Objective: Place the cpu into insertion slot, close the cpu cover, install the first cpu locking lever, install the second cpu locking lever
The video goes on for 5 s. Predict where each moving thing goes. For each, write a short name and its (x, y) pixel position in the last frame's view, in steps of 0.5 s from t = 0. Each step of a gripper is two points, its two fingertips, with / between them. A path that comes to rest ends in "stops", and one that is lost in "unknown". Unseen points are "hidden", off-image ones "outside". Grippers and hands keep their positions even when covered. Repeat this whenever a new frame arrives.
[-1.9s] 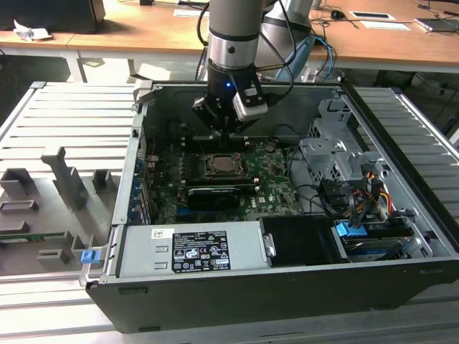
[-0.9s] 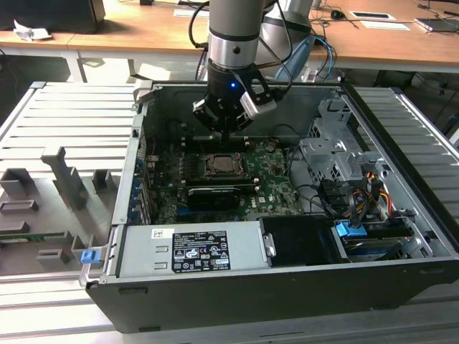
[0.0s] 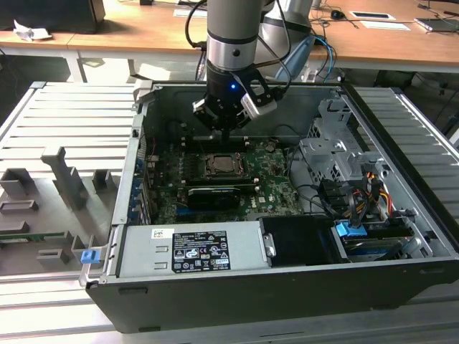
gripper: (224, 144)/(224, 144) (223, 144)/(223, 144) (222, 144)/(222, 144) (219, 144)/(219, 144) (216, 144)/(215, 144) (212, 144)/(212, 144) (209, 144)/(209, 144) (204, 145)/(204, 145) (202, 145)/(202, 145) (196, 145)/(195, 145) (190, 144)/(190, 144)

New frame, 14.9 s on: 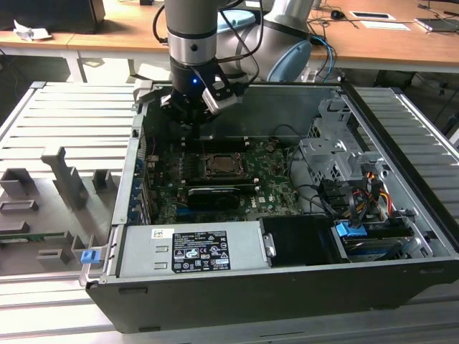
metal cpu locking lever: (203, 145) (203, 145) (203, 145) (204, 145) (204, 145) (204, 145) (205, 144) (205, 144) (212, 145) (219, 147) (219, 147)
gripper: (195, 139)/(195, 139) (196, 139)/(196, 139) (197, 139)/(196, 139) (197, 139)/(197, 139) (198, 139)/(197, 139) (198, 139)/(198, 139) (199, 139)/(199, 139) (200, 139)/(199, 139) (203, 139)/(202, 139) (205, 139)/(205, 139) (206, 139)/(206, 139)

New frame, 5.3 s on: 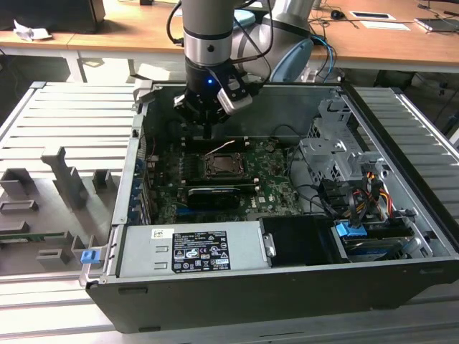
gripper: (207, 139)/(207, 139) (208, 139)/(208, 139) (210, 139)/(210, 139) (211, 139)/(211, 139) (212, 139)/(211, 139) (213, 142)/(212, 142) (217, 145)/(217, 145) (217, 147)/(217, 147) (220, 146)/(219, 146) (222, 146)/(222, 146) (224, 146)/(224, 146)

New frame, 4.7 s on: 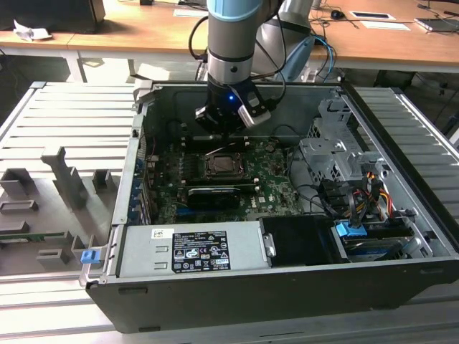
gripper: (223, 146)/(223, 146) (224, 147)/(224, 147) (225, 148)/(225, 148) (228, 149)/(227, 149) (229, 150)/(229, 150) (230, 151)/(229, 152) stops

